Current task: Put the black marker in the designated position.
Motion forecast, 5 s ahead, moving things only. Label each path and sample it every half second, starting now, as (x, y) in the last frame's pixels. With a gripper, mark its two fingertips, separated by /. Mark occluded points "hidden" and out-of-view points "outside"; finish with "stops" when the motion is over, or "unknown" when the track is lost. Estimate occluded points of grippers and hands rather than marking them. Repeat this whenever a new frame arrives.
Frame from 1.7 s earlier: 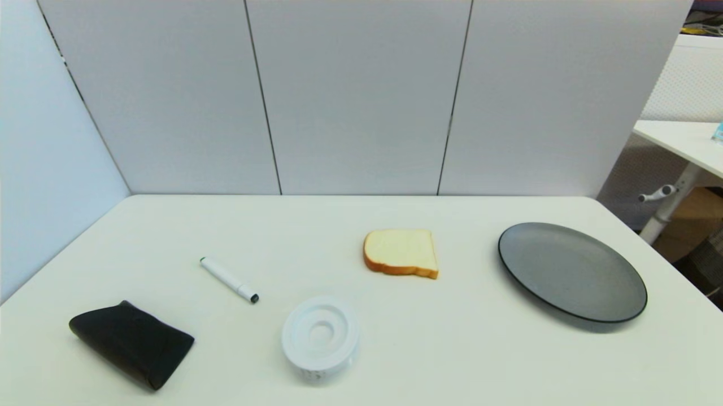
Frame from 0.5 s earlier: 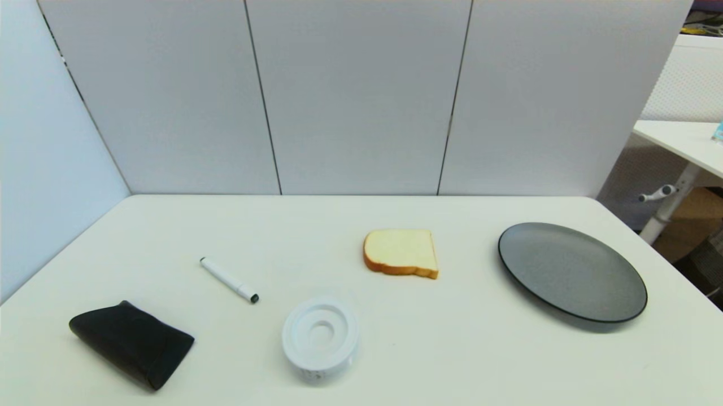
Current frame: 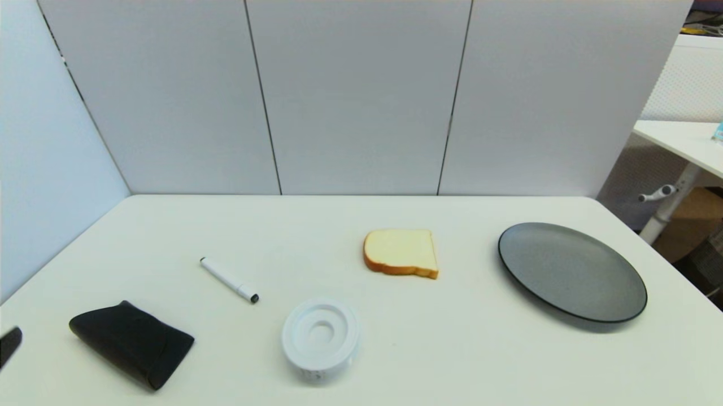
white marker with black ends: (229, 280) (229, 280) (229, 280) (229, 280) (229, 280) (229, 280) (229, 280) (225, 283) (222, 285) (226, 273) (268, 241)
robot's left gripper: outside/(24, 332) outside/(53, 160) (151, 152)/(134, 220) (223, 226)/(184, 279) (238, 257)/(194, 306) (242, 268)/(196, 314) (246, 273)/(203, 316) (236, 286)/(214, 306) (231, 299)/(224, 304) (232, 284)/(226, 291) (273, 245)/(269, 252)

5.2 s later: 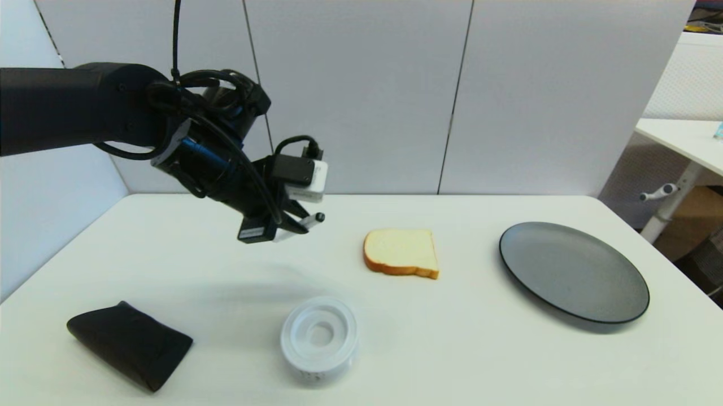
white marker with black ends: (291, 228) (322, 217) (353, 207) (376, 205) (382, 215) (386, 207) (389, 206) (390, 209) (389, 214) stops
robot's left gripper: (303, 222)/(301, 230) (355, 153)/(358, 161) (378, 177)/(380, 184) (385, 198)/(387, 204) (389, 207)/(391, 213) (394, 197)/(395, 203) (397, 199)/(399, 205) (400, 202)/(401, 208) (397, 197)/(401, 214) (391, 163)/(401, 198) (235, 10)/(287, 66)

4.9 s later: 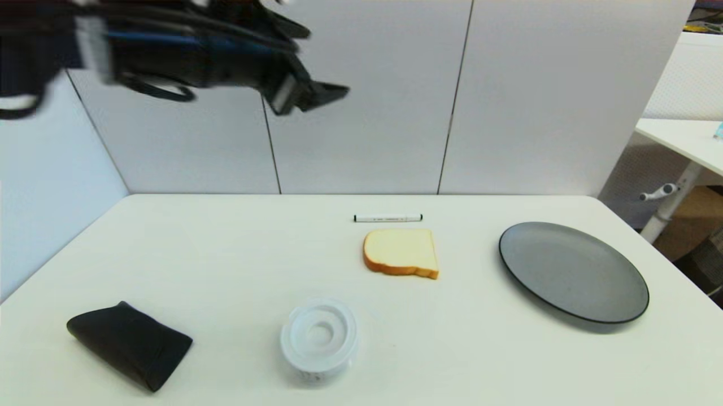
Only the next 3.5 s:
robot's left gripper: (314, 48)/(348, 99) (62, 149)/(140, 193) (25, 374)/outside outside outside stops

